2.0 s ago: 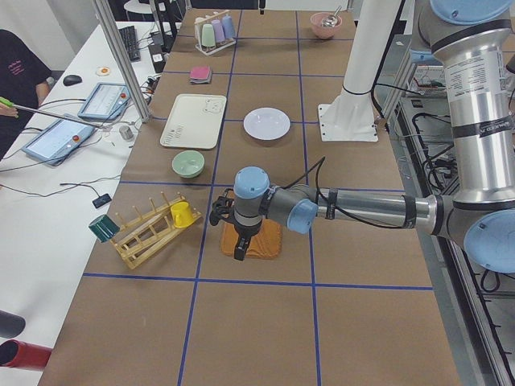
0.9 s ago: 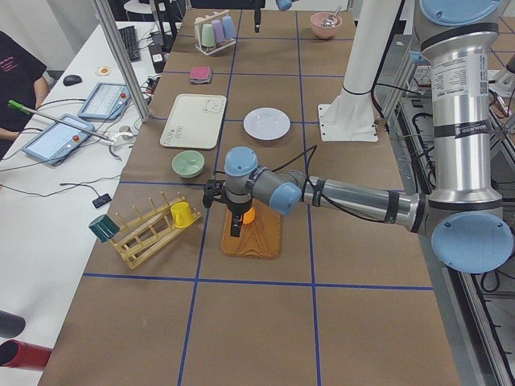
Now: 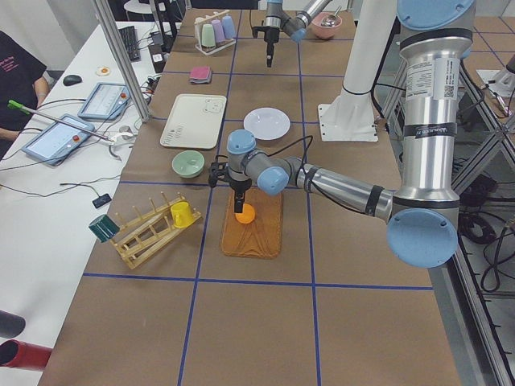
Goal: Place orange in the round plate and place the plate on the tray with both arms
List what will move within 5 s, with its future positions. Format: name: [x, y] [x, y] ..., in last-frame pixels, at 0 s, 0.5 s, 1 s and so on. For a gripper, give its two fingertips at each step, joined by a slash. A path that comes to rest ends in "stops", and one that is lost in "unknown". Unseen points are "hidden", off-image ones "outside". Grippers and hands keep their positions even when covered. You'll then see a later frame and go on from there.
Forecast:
orange: [245, 214] [245, 214] [245, 214] [245, 214] [245, 214] [244, 194] [244, 165] [254, 138] [266, 121] [265, 124] [265, 126]
robot's left gripper: [239, 212]/[242, 192] [242, 213]/[244, 193] [241, 220]/[243, 201] [240, 223]/[241, 204] [241, 224]/[242, 205] [242, 217]/[243, 202] [240, 174]/[238, 160] [251, 139]/[249, 128] [264, 130]/[261, 119] stops
robot's right gripper: [269, 63]/[270, 65] [277, 76]/[277, 79] [278, 77]/[278, 80] [278, 77]/[278, 80] [278, 77]/[278, 80] [277, 77]/[278, 81] [269, 84]/[270, 88] [261, 92]/[263, 96] [262, 98]/[264, 101] [265, 101]/[267, 105] [268, 104]/[270, 107]

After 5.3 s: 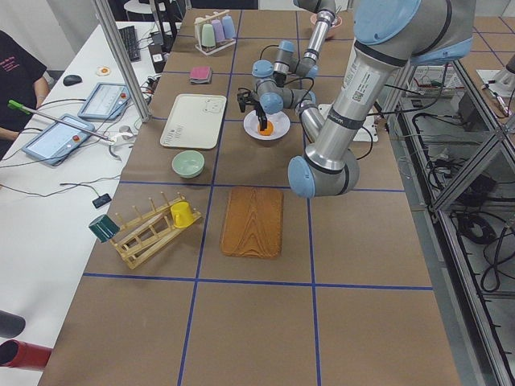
orange: [265, 128] [262, 128] [260, 127] [256, 125] [252, 123] [219, 113] [198, 112] [191, 115] stops
round white plate: [266, 124] [266, 125] [265, 125] [260, 122] [254, 120] [224, 109] [206, 105] [200, 109] [200, 114] stops
robot's left gripper: [262, 130]/[259, 116] [260, 129]/[257, 114] [254, 129]/[252, 113] [248, 133]/[248, 115] [241, 139]/[244, 122] [232, 156]/[238, 139] [228, 170]/[236, 153] stops
robot's right gripper: [270, 106]/[272, 109] [271, 109]/[273, 112] [271, 108]/[271, 110] [269, 108]/[269, 108] [261, 102]/[261, 102] [236, 94]/[236, 95] [216, 97]/[216, 98] [211, 101]/[212, 102] [211, 104]/[213, 105] [216, 102]/[225, 101] [234, 91]/[237, 84]

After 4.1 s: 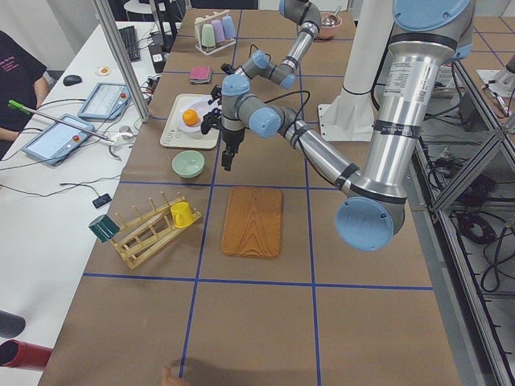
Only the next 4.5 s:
robot's left gripper: [228, 170]/[235, 154] [228, 170]/[235, 154] [227, 171]/[235, 155] [229, 176]/[236, 160] [237, 187]/[244, 170] [242, 196]/[250, 178] [240, 206]/[248, 186] [240, 207]/[248, 187] [236, 217]/[244, 196] [228, 246]/[238, 223]
robot's right gripper: [210, 104]/[215, 105] [223, 101]/[230, 97] [235, 86]/[238, 79] [230, 55]/[230, 48] [241, 29]/[240, 22] [250, 19]/[250, 12] [257, 10]/[256, 2] stops

